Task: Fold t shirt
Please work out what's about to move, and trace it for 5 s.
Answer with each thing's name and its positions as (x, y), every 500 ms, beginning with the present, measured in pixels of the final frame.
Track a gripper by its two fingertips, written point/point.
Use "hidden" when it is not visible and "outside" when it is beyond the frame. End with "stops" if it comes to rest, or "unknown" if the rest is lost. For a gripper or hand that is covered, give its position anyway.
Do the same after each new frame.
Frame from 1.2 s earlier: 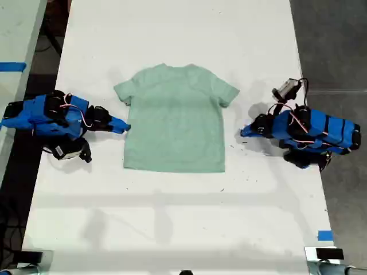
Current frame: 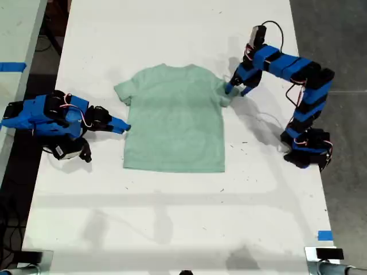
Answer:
robot's right gripper: (243, 91)/(253, 94) (214, 86)/(215, 86) (198, 93)/(206, 93) (235, 127)/(235, 127) (238, 130)/(239, 130) stops

